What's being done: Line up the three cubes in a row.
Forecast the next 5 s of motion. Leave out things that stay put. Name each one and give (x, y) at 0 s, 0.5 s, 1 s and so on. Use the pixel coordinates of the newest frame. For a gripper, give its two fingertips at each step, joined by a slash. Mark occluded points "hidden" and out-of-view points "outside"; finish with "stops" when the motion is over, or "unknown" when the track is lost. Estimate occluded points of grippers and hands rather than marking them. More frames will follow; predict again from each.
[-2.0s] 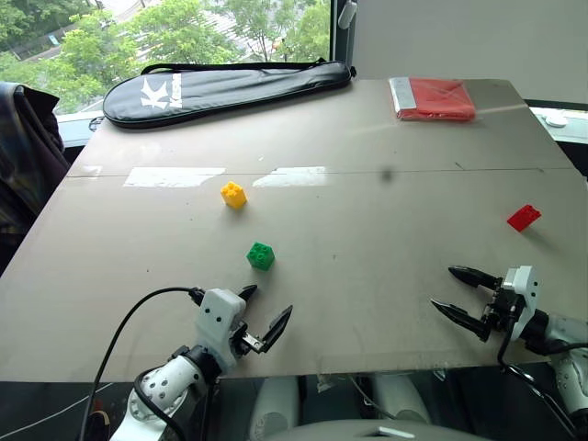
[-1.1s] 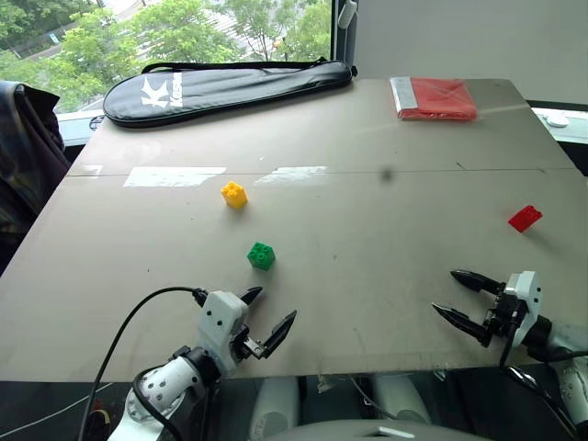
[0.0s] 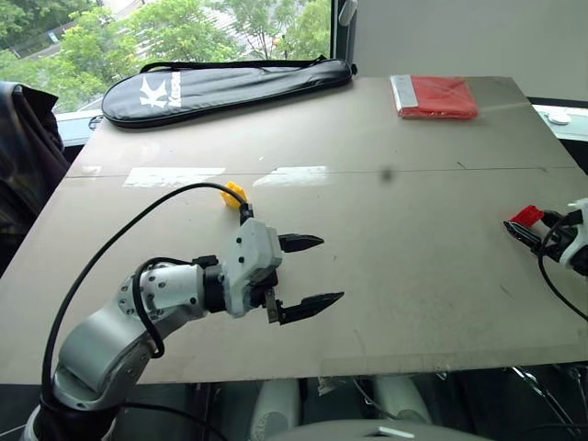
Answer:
red toy block: (525, 218) (517, 220) (435, 244) (415, 250) (414, 250) (415, 249) (415, 249) (414, 248) (414, 244) stops
left gripper: (324, 241)/(345, 293) (322, 239)/(342, 289) (317, 246)/(335, 296) (311, 247)/(329, 297) (309, 249)/(326, 301) (310, 250)/(324, 304) (312, 250)/(327, 304) (313, 249)/(328, 304) (291, 248)/(315, 292) (247, 249)/(284, 270) (251, 247)/(284, 264)
right gripper: (533, 210)/(503, 221) (522, 214)/(504, 221) (438, 235)/(423, 253) (412, 237)/(408, 261) (408, 235)/(409, 266) (406, 232)/(411, 270) (411, 230)/(414, 266) (417, 225)/(418, 261) (423, 212)/(422, 249) (435, 226)/(435, 270) (436, 234)/(432, 277)

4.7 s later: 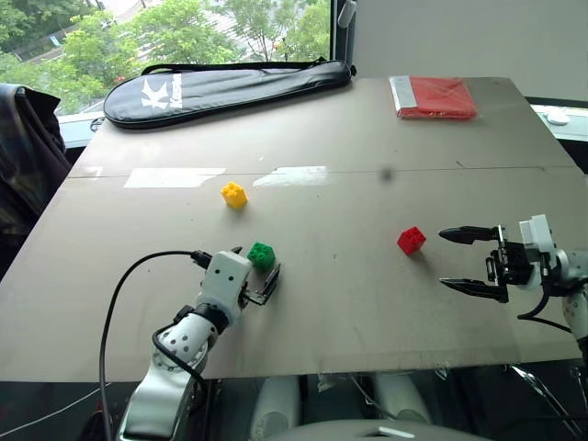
green toy block: (261, 256) (267, 258) (274, 260) (289, 259) (336, 250) (367, 245) (374, 246) (374, 245) stops
left gripper: (243, 246)/(280, 263) (256, 248)/(287, 265) (270, 249)/(293, 267) (290, 248)/(307, 268) (338, 240)/(350, 262) (370, 237)/(379, 259) (376, 240)/(385, 261) (378, 234)/(384, 264) (357, 235)/(363, 273) (322, 241)/(331, 286) (293, 245)/(307, 294)
right gripper: (438, 233)/(439, 280) (435, 235)/(428, 274) (431, 237)/(416, 268) (433, 245)/(411, 273) (451, 264)/(430, 299) (463, 274)/(442, 313) (466, 270)/(443, 306) (462, 267)/(439, 304) (451, 258)/(425, 289) (436, 243)/(406, 265) (422, 232)/(395, 243)

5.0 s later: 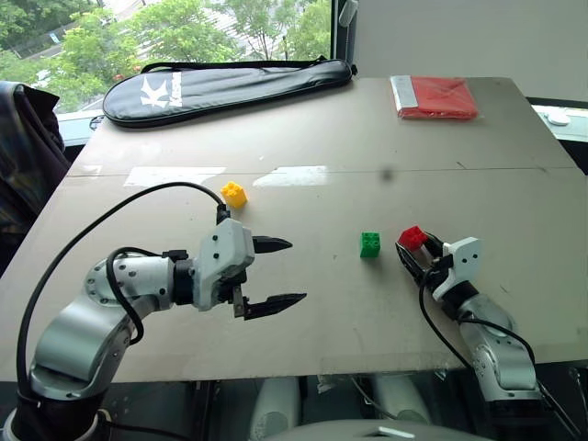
red toy block: (412, 240) (415, 243) (418, 245) (420, 244) (419, 244) (419, 244) (420, 245) stops
yellow toy block: (233, 195) (233, 195) (233, 195) (233, 195) (233, 195) (233, 195) (235, 194) (241, 193) (263, 204) (310, 228) (340, 241)
left gripper: (293, 245)/(307, 294) (298, 243)/(309, 294) (301, 240)/(309, 293) (299, 239)/(307, 291) (279, 232)/(294, 276) (229, 211)/(262, 235) (211, 194)/(251, 208) (228, 186)/(265, 198) (257, 199)/(279, 207) (309, 222)/(322, 237) (342, 230)/(350, 253)
right gripper: (422, 232)/(395, 243) (425, 238)/(401, 243) (429, 241)/(405, 242) (436, 243)/(405, 245) (437, 249)/(400, 260) (424, 257)/(395, 288) (414, 257)/(388, 298) (410, 249)/(381, 289) (412, 250)/(382, 291) (421, 260)/(392, 302) (427, 266)/(397, 306)

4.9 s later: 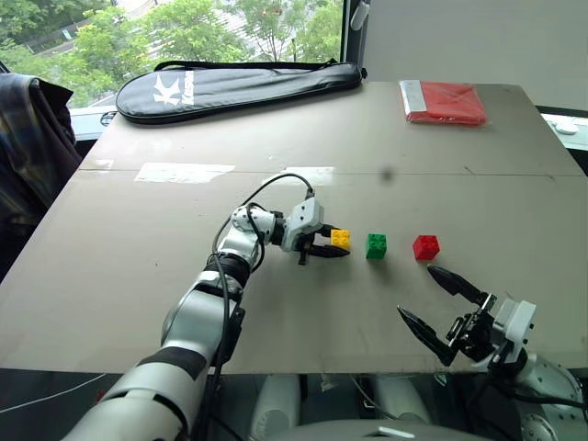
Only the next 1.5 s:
right gripper: (427, 266)/(397, 307) (426, 262)/(395, 302) (425, 258)/(394, 298) (423, 254)/(391, 293)

